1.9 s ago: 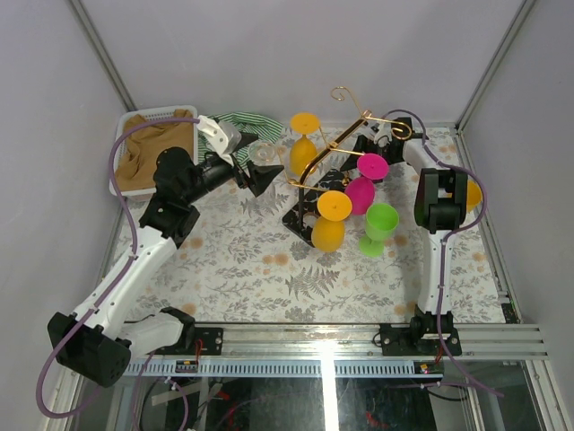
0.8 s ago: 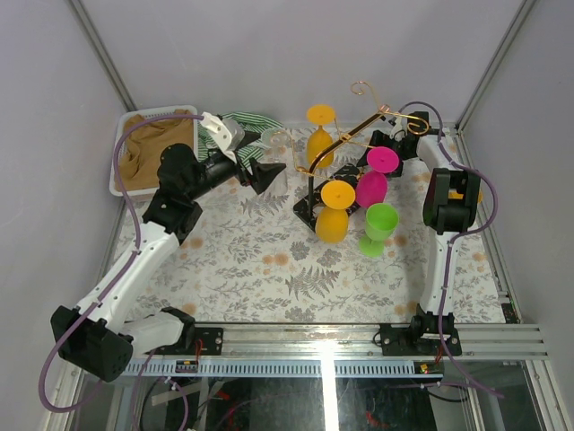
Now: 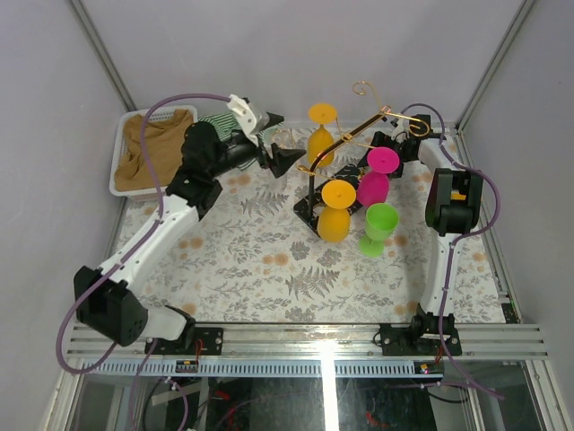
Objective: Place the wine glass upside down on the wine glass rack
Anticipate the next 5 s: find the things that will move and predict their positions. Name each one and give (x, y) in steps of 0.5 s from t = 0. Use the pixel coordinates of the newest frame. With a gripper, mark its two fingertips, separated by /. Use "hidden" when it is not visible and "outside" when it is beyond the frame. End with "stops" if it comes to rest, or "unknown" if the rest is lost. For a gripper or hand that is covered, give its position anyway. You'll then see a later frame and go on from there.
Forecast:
gold wine glass rack with black base: (340, 171) (340, 171) (340, 171) (341, 170) (351, 167) (354, 166) (356, 166) stops
orange wine glass: (320, 137) (320, 137) (321, 137) (323, 137) (334, 132) (338, 130) (340, 130) (342, 130) (345, 130) stops
orange wine glass: (335, 211) (335, 211) (335, 211) (335, 211) (343, 207) stops
pink wine glass: (378, 177) (377, 177) (377, 177) (377, 176) (387, 175) (390, 175) stops
clear wine glass: (281, 161) (281, 161) (281, 161) (282, 160) (290, 153) (293, 151) (295, 149) (296, 149) stops
robot's left gripper: (286, 119)/(307, 149) (323, 113)/(337, 147) (331, 129)/(343, 161) (329, 128)/(342, 160) (327, 127)/(342, 158) (327, 126)/(342, 158) (326, 126)/(342, 158) (326, 126)/(342, 157) (325, 126)/(342, 156) (327, 126)/(345, 154) (327, 125)/(346, 152)
robot's right gripper: (360, 167)/(377, 176) (360, 167)/(378, 176) (360, 167)/(378, 176) (361, 167)/(379, 176) (374, 165)/(392, 176) (375, 165)/(392, 177) (376, 166)/(390, 178) (377, 166)/(390, 179) (380, 167)/(393, 180) (384, 165)/(393, 180) (387, 161)/(391, 178)

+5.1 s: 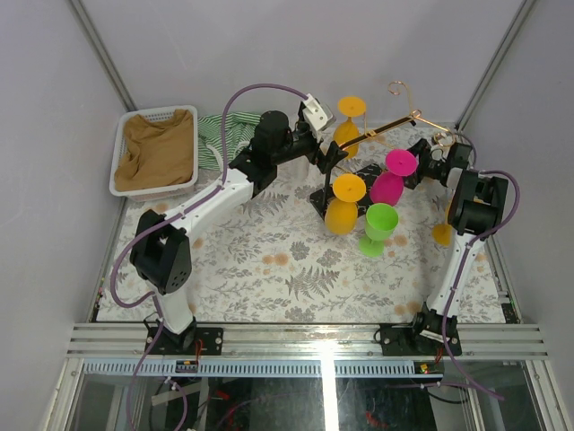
robot's left gripper: (327, 125)/(346, 152) (327, 125)/(346, 151) (327, 125)/(346, 151) (323, 126)/(342, 153) (319, 129)/(338, 156) (297, 121)/(321, 150) (275, 161)/(300, 185) (266, 164)/(293, 185) (264, 167)/(291, 188) (257, 166)/(285, 187) (254, 167)/(282, 186)
robot's right gripper: (388, 160)/(390, 176) (390, 154)/(392, 171) (406, 155)/(410, 172) (418, 150)/(427, 166) (437, 127)/(455, 141) (453, 105)/(475, 118) (435, 83)/(460, 91) (380, 88)/(407, 90) (348, 130)/(373, 128) (338, 128)/(364, 123) (335, 132)/(360, 125)

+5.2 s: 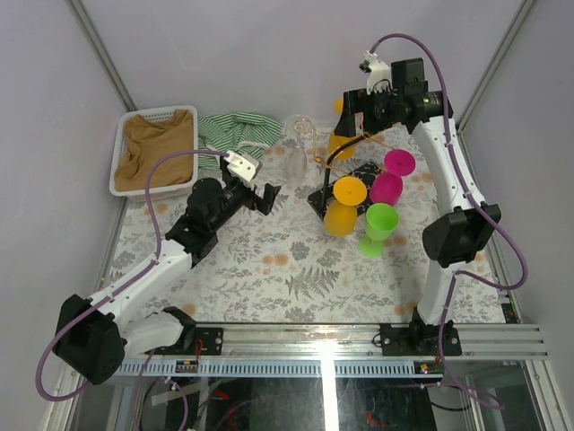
gold wine glass rack with black base: (358, 165) (353, 167) (347, 169) (337, 174) (327, 180) (324, 182) (321, 184) (320, 186) stops
orange wine glass: (343, 130) (338, 132) (330, 135) (316, 142) (302, 150) (296, 153) (293, 158) (292, 161) stops
orange wine glass: (344, 207) (346, 209) (346, 211) (346, 217) (348, 222) (350, 224) (351, 226) (351, 229) stops
pink wine glass: (392, 178) (389, 177) (387, 177) (380, 177) (372, 176) (368, 176) (365, 177) (364, 179) stops
clear wine glass: (298, 149) (293, 154) (288, 159) (278, 169) (272, 185) (270, 194) (268, 199) (267, 203) (265, 207) stops
robot's left gripper: (254, 167)/(282, 186) (255, 170)/(283, 189) (260, 169)/(287, 188) (259, 168)/(286, 187) (258, 163)/(286, 183) (253, 157)/(280, 184) (252, 158)/(280, 186) (248, 152)/(277, 179) (247, 146)/(277, 173) (248, 145)/(278, 171) (255, 139)/(285, 164)
robot's right gripper: (334, 133)/(358, 127) (330, 134)/(353, 128) (328, 135)/(349, 129) (314, 143)/(335, 135) (301, 151)/(320, 141) (300, 155)/(318, 143) (296, 161)/(314, 147) (293, 169)/(310, 154) (291, 162)/(312, 148) (298, 155)/(321, 142) (330, 137)/(355, 131)

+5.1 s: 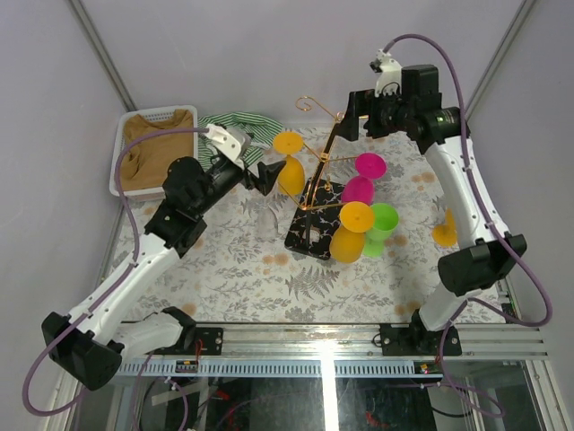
orange wine glass: (458, 216) (458, 216) (458, 216) (458, 216) (457, 221) (449, 168) (439, 98) (392, 46) (326, 55) (298, 64) (282, 73)
robot's left gripper: (257, 136)/(287, 161) (263, 124)/(293, 148) (268, 120)/(298, 144) (266, 127)/(295, 151) (266, 127)/(295, 150) (267, 116)/(297, 135) (256, 72)/(284, 72) (277, 77)/(284, 58) (283, 76)/(283, 53) (279, 73)/(278, 51) (273, 62)/(271, 49)
robot's right gripper: (337, 131)/(364, 125) (417, 147)/(451, 150) (439, 185)/(459, 189) (443, 195)/(459, 198) (445, 209)/(453, 210) (460, 184)/(460, 184) (474, 72)/(474, 72) (397, 61)/(397, 61) (327, 76)/(327, 76) (304, 84)/(304, 84) (284, 102)/(284, 102)

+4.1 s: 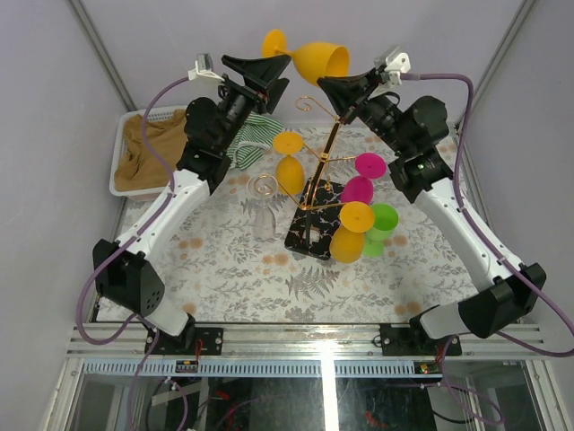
orange wine glass: (310, 57) (294, 66) (278, 75) (287, 71) (293, 68) (292, 71) stops
robot's left gripper: (285, 77)/(284, 54) (278, 70)/(276, 50) (272, 62)/(270, 49) (272, 64)/(270, 46) (273, 67)/(273, 50) (277, 68)/(278, 54) (275, 61)/(275, 58) (275, 63)/(276, 56) (276, 63)/(276, 55) (275, 59)/(275, 52) (273, 52)/(272, 51)
robot's right gripper: (319, 78)/(319, 78) (300, 86)/(300, 86) (285, 102)/(285, 102) (293, 96)/(293, 96) (294, 94)/(294, 94) (289, 97)/(289, 97) (290, 100)/(290, 100) (291, 99)/(291, 99) (289, 100)/(289, 100) (288, 102)/(288, 102) (288, 107)/(288, 107)

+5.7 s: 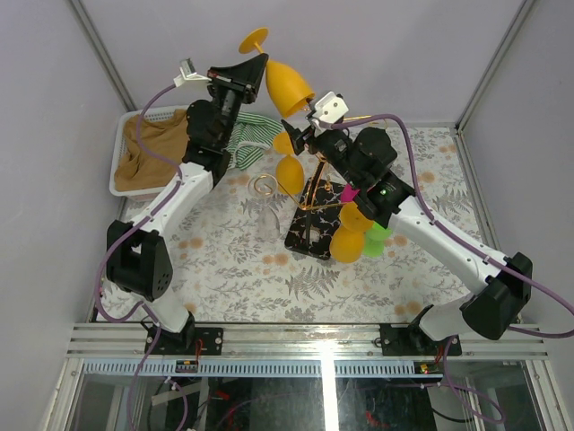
orange wine glass: (281, 76) (247, 67) (229, 69) (239, 99) (252, 116) (266, 124) (280, 131) (292, 134) (299, 130) (305, 128) (303, 122)
robot's left gripper: (261, 54)/(260, 53) (227, 46)/(227, 45) (211, 44)/(212, 44) (227, 73)/(228, 74) (252, 99)/(253, 100) (270, 112)/(270, 113) (278, 112)/(279, 113) (294, 119)/(295, 120) (301, 118)/(302, 119) (304, 113)/(304, 114) (301, 106)/(301, 107)
robot's right gripper: (282, 119)/(306, 99) (284, 120)/(317, 94) (304, 72)/(338, 55) (360, 68)/(395, 59) (379, 80)/(415, 72) (383, 90)/(419, 82) (387, 91)/(423, 83) stops

